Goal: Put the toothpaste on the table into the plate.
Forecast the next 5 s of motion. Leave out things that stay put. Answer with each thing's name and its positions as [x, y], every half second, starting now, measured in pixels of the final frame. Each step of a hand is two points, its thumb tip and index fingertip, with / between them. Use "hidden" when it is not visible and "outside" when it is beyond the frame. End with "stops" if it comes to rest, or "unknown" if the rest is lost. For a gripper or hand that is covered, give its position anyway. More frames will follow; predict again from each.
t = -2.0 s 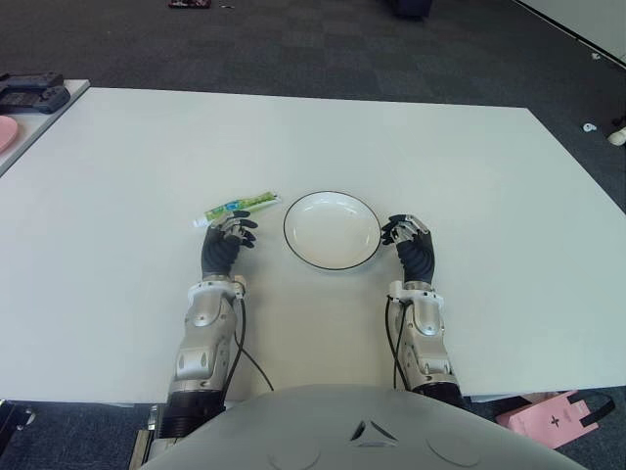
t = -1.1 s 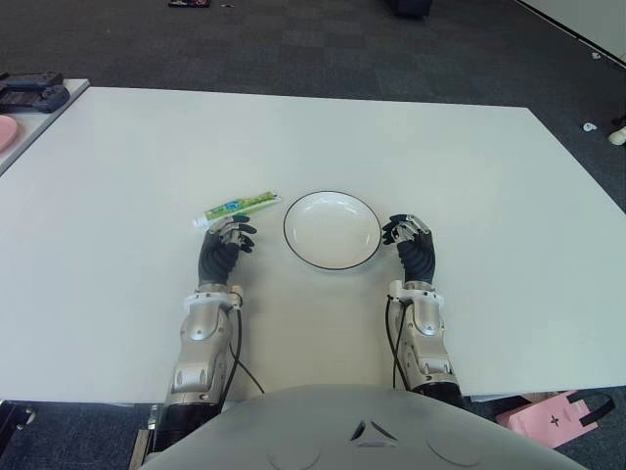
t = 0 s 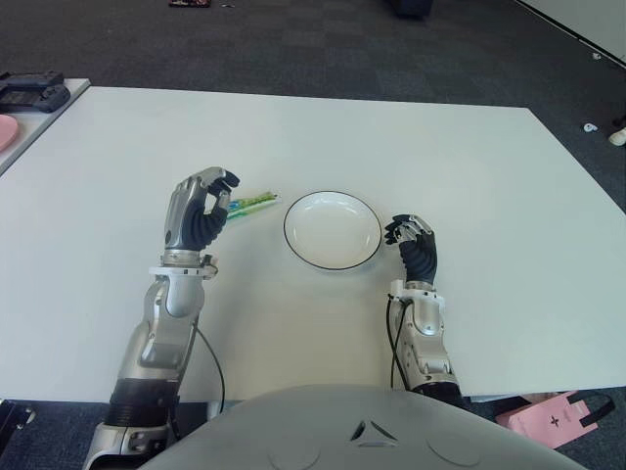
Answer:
green toothpaste tube: [238, 209] [238, 209] [238, 209] [238, 209] [238, 209] [238, 210] [237, 214] [237, 219] stops
left robot hand: [226, 193]/[238, 182] [232, 184]/[230, 154] [241, 184]/[239, 156] [245, 186]/[244, 162] [247, 202]/[250, 178] [239, 213]/[246, 192] [235, 221]/[244, 199] [231, 228]/[243, 206] [232, 234]/[243, 209] [239, 235]/[248, 209] [246, 234]/[254, 208]
right robot hand: [400, 230]/[392, 218] [402, 230]/[394, 218] [403, 230]/[395, 218] [403, 230]/[396, 219] [405, 231]/[397, 220] [406, 232]/[398, 221] [408, 234]/[400, 222] [410, 236]/[402, 223] [412, 238]/[404, 225] [413, 241]/[406, 228] [416, 242]/[408, 229]

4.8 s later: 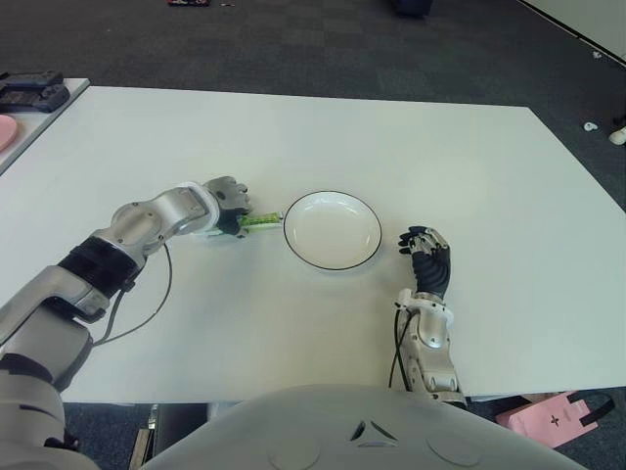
green toothpaste tube: [239, 224] [241, 221] [244, 218] [242, 212] [240, 209] [240, 207] [241, 207] [259, 196] [270, 179] [287, 163] [309, 153]
left robot hand: [244, 235]/[251, 209] [250, 232]/[257, 206] [254, 229]/[260, 205] [253, 221]/[259, 203] [251, 216]/[256, 201] [251, 216]/[255, 200] [251, 215]/[252, 198] [270, 202]/[268, 186] [279, 185]/[276, 168] [295, 172]/[291, 150] [316, 164]/[314, 139]

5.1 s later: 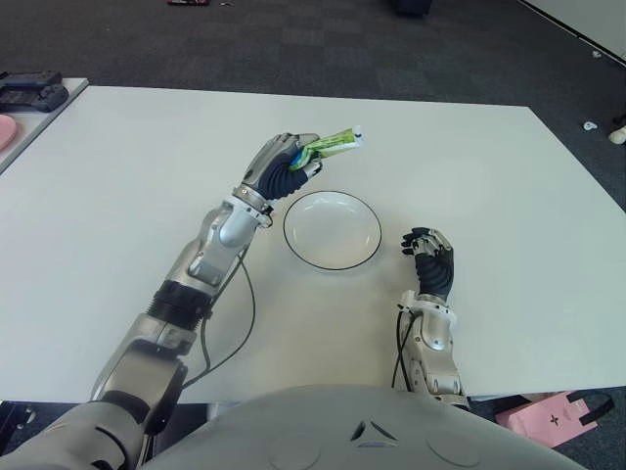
green toothpaste tube: [314, 152] [348, 181] [345, 192] [341, 204] [339, 213] [340, 213] [344, 241] [340, 234] stops
left robot hand: [320, 163]/[319, 137] [352, 191]/[357, 167] [349, 201]/[355, 180] [347, 212]/[352, 192] [344, 221]/[351, 202] [343, 222]/[353, 201] [349, 231]/[364, 201] [350, 229]/[363, 202] [349, 226]/[362, 199] [334, 210]/[346, 187] [294, 188]/[306, 173]

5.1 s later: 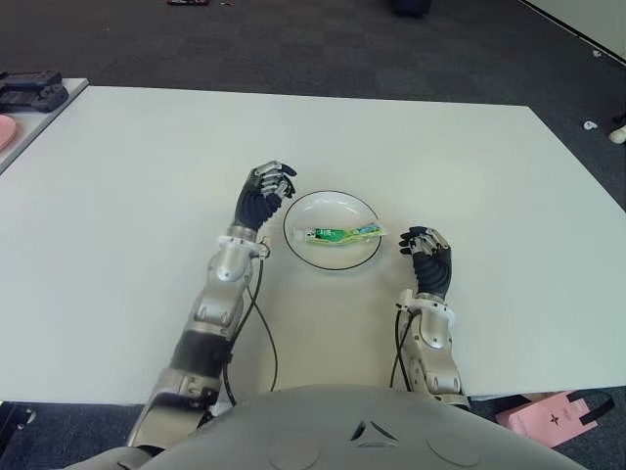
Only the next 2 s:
left robot hand: [284, 186]/[295, 173] [267, 183]/[278, 173] [258, 191]/[270, 181] [258, 202]/[269, 192] [256, 210]/[267, 200]

